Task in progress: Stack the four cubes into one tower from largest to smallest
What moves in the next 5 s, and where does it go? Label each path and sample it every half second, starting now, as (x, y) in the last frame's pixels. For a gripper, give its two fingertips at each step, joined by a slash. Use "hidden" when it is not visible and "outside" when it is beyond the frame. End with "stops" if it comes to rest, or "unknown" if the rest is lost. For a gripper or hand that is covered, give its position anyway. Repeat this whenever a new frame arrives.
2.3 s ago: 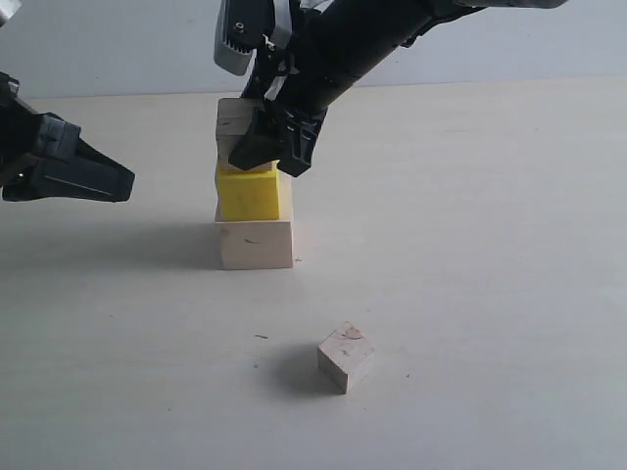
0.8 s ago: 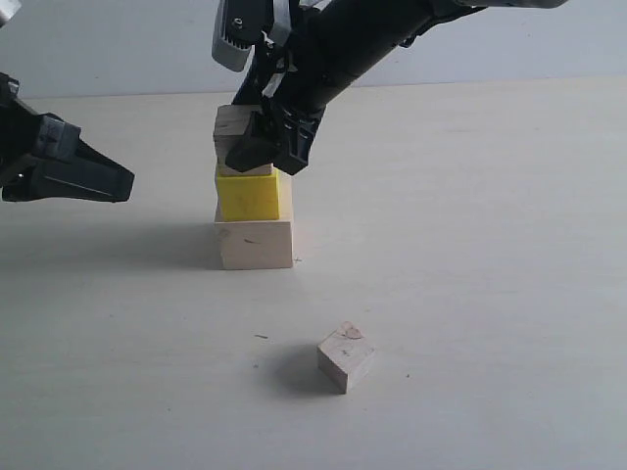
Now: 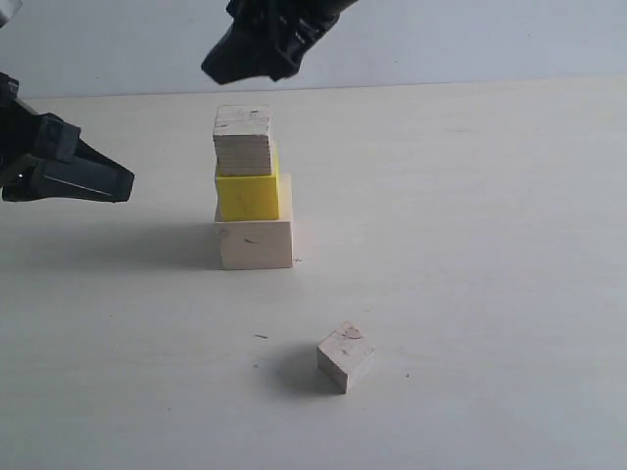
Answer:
robot's right gripper: (207, 73)/(230, 19) outside (349, 212)/(349, 212) (388, 255)/(389, 255) (387, 296)/(387, 296) (353, 303)/(353, 303) (310, 351)/(357, 301) (309, 363)/(358, 311) (311, 369)/(359, 320) (317, 379)/(363, 333) (313, 374)/(358, 330)

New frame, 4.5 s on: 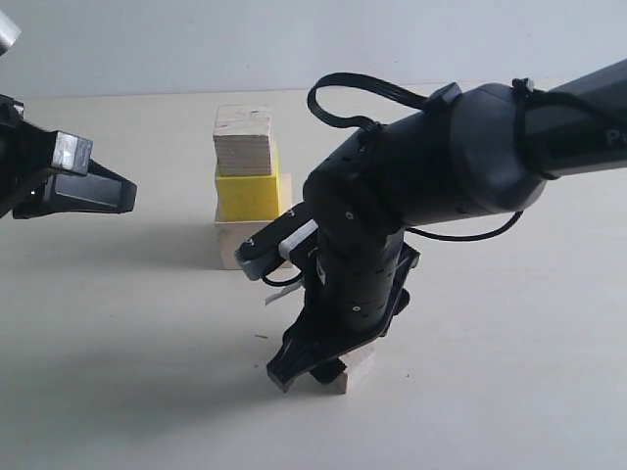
small wooden cube: (346, 356) (346, 356) (347, 356) hidden hidden hidden (566, 23) hidden hidden hidden (387, 15)
robot's left gripper: (137, 201)/(138, 201) (137, 202)/(138, 202) (137, 202)/(138, 202) (137, 202)/(138, 202) (137, 202)/(138, 202) (139, 207)/(140, 207) (138, 204)/(139, 204) (136, 197)/(137, 197) (135, 185)/(136, 185) (136, 184)/(137, 184) (134, 179)/(135, 179)
robot's right gripper: (317, 379)/(363, 333) (313, 374)/(358, 330) (320, 379)/(359, 340) (334, 334)/(366, 299) (478, 73)/(525, 49) (424, 65)/(467, 50) (490, 16)/(536, 25) outside outside outside (351, 27)/(365, 4)

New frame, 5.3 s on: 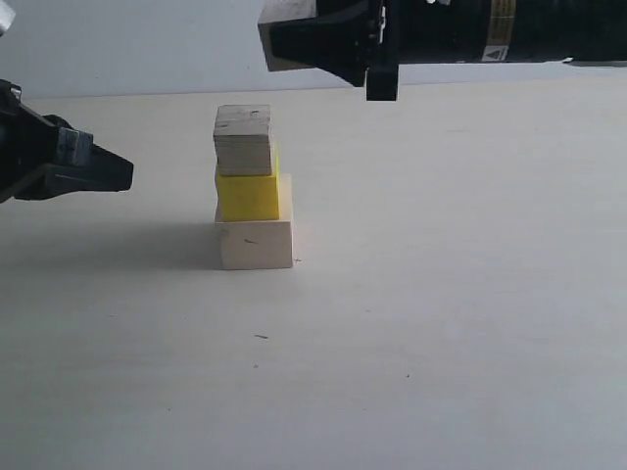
small wooden cube: (288, 34) (269, 59) (248, 69) (221, 87) (227, 76) (246, 72) (238, 82) (232, 88) (230, 91) (231, 92) (231, 98)
robot's right gripper: (267, 42)/(278, 12) (248, 63)/(261, 31) (226, 81)/(233, 51) (203, 103)/(208, 69) (215, 74)/(222, 43) (232, 85)/(239, 55) (221, 92)/(229, 62) (214, 98)/(221, 68) (213, 103)/(219, 71) (214, 102)/(221, 71) (214, 109)/(221, 79)

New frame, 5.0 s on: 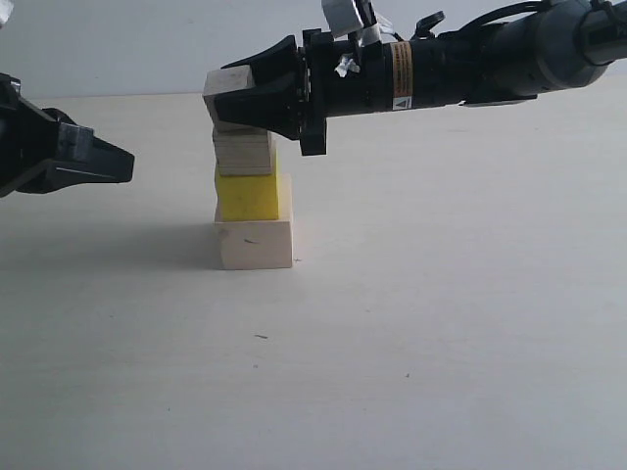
robot's left gripper: (135, 170)/(136, 170) (135, 170)/(136, 170) (135, 170)/(136, 170) (135, 170)/(136, 170) (137, 173)/(137, 173) outside outside outside outside outside outside
robot's right gripper: (214, 109)/(221, 79) (214, 109)/(221, 79) (213, 115)/(222, 75) (203, 73)/(217, 30) outside outside outside outside outside outside outside

